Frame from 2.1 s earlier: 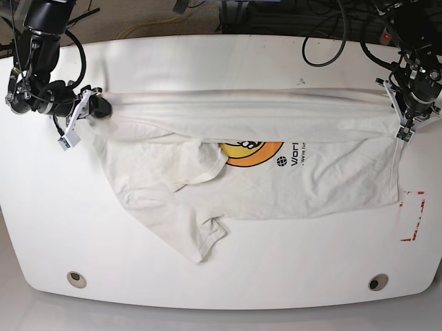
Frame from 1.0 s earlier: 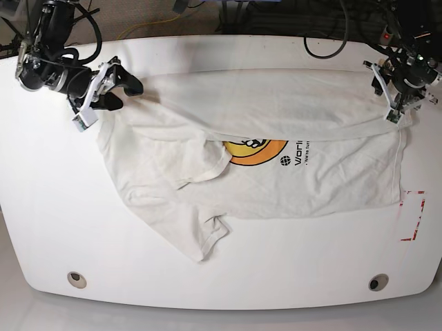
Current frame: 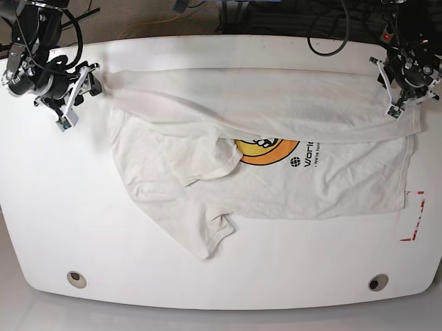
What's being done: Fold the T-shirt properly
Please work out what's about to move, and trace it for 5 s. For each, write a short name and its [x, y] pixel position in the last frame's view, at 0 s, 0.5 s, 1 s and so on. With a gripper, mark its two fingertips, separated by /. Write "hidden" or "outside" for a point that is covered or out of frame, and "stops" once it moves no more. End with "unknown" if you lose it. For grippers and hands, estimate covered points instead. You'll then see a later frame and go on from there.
white printed T-shirt: [258, 150] [258, 150] [254, 149] [238, 144] [242, 142] stops
robot's left gripper: [400, 92]/[387, 85] [419, 103]/[396, 93] [421, 96]/[400, 86] [415, 89]/[394, 78] [422, 101]/[400, 88] [432, 142]/[405, 131] [433, 139]/[405, 129] [422, 123]/[396, 112] [432, 110]/[407, 97] outside/[425, 135] outside/[418, 175]
robot's right gripper: [99, 93]/[83, 100] [147, 106]/[131, 113] [143, 105]/[130, 109] [99, 101]/[86, 105] [106, 109]/[92, 116] [109, 166]/[96, 169] [105, 189]/[92, 189] [113, 198]/[99, 199] [124, 192]/[110, 192] [133, 191]/[120, 190] [144, 194]/[137, 193]

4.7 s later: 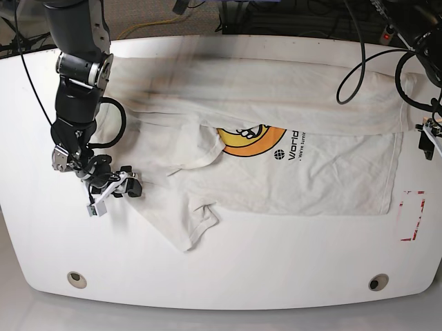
white printed T-shirt: [244, 142] [244, 142] [244, 142] [244, 142] [244, 144] [242, 154] [240, 164] [240, 145] [239, 129] [237, 123] [236, 121]
robot's left gripper: outside/[431, 156] [435, 199]/[408, 199] [415, 197]/[393, 202] [404, 196]/[382, 203] [380, 204]/[363, 209] [371, 206]/[370, 206] [379, 224]/[379, 224] [372, 194]/[372, 194] [381, 146]/[380, 146] [397, 137]/[367, 123] [392, 151]/[364, 138]
robot's right gripper: [136, 192]/[124, 191] [140, 193]/[139, 193] [138, 194]/[138, 194] [138, 194]/[138, 194] [138, 193]/[138, 193] [135, 203]/[135, 203] [108, 228]/[107, 228] [84, 194]/[83, 195] [100, 137]/[99, 137] [100, 122]/[70, 130] [115, 162]/[88, 167]

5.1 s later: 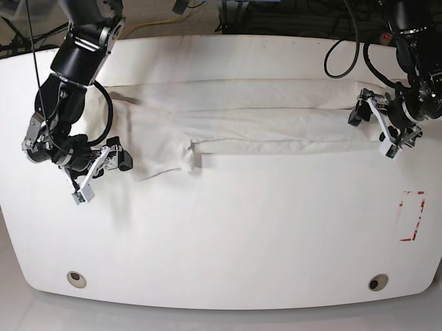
robot's left gripper: [382, 146]/[355, 132] [378, 129]/[352, 116] [381, 129]/[355, 115] [373, 130]/[347, 115] [374, 134]/[349, 120] [374, 134]/[348, 120] [374, 134]/[348, 120] [375, 134]/[349, 120] [375, 136]/[349, 122] [414, 154]/[387, 150] [408, 121]/[384, 123]
robot's right gripper: [125, 166]/[100, 170] [150, 169]/[131, 170] [130, 180]/[130, 180] [112, 145]/[111, 145] [97, 131]/[74, 129] [125, 127]/[108, 129] [120, 102]/[109, 104] [114, 108]/[102, 112] [132, 122]/[123, 123] [132, 126]/[123, 127] [133, 126]/[124, 126]

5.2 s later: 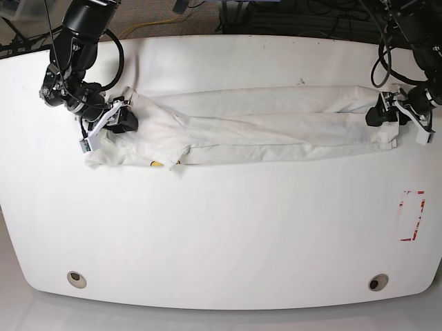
white printed T-shirt: [238, 127] [238, 127] [239, 129] [221, 128] [213, 128] [206, 128] [204, 127] stops
robot's left gripper: [396, 125]/[373, 127] [370, 122]/[368, 122] [384, 140]/[381, 139] [306, 146]/[304, 144] [256, 154]/[254, 152] [243, 156]/[220, 128] [237, 172]/[215, 141] [265, 158]/[242, 134] [269, 175]/[245, 149] [327, 162]/[313, 150] [230, 142]/[222, 124]

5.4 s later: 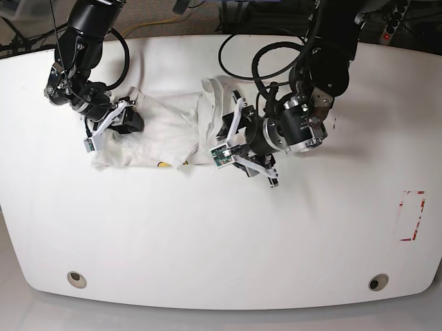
white printed T-shirt: [202, 124] [200, 125] [199, 126] [199, 126] [198, 127] [209, 129] [222, 131] [221, 131] [220, 130] [219, 130] [215, 132]
robot's left gripper: [226, 162]/[217, 144] [256, 138]/[250, 121] [213, 146]/[208, 129] [222, 169]/[215, 151] [282, 139]/[271, 125] [317, 147]/[306, 135] [331, 169]/[320, 156] [361, 181]/[348, 171] [392, 160]/[379, 155] [392, 151]/[379, 146] [392, 138]/[379, 133]
robot's right gripper: [138, 126]/[129, 126] [138, 126]/[129, 126] [138, 126]/[129, 126] [141, 126]/[132, 127] [142, 126]/[133, 127] [143, 126]/[134, 126] [145, 122]/[136, 123] [182, 125]/[155, 137] [234, 121]/[213, 135] [239, 124]/[236, 126] [226, 148]/[225, 149]

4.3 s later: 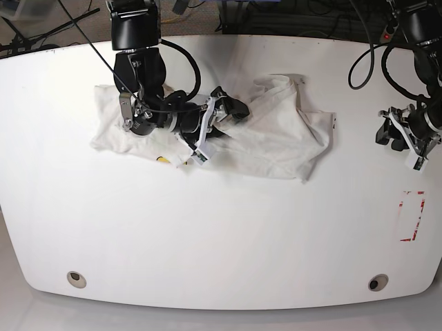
white printed T-shirt: [220, 130] [219, 130] [209, 134] [206, 133] [204, 133] [202, 132] [204, 131] [211, 133] [210, 132] [219, 134] [241, 138]
robot's left gripper: [392, 153]/[379, 148] [391, 145]/[378, 140] [393, 138]/[380, 132] [368, 144]/[355, 136] [301, 183]/[287, 172] [287, 174]/[274, 164] [293, 170]/[280, 159] [329, 173]/[315, 165] [307, 161]/[294, 154] [306, 150]/[293, 143] [306, 149]/[293, 142]
robot's right gripper: [244, 117]/[225, 130] [236, 135]/[235, 136] [213, 157]/[212, 159] [201, 143]/[181, 161] [138, 141]/[121, 148] [91, 119]/[69, 116] [114, 122]/[94, 117] [141, 132]/[121, 129] [121, 133]/[118, 133] [122, 151]/[119, 152] [211, 158]/[208, 159]

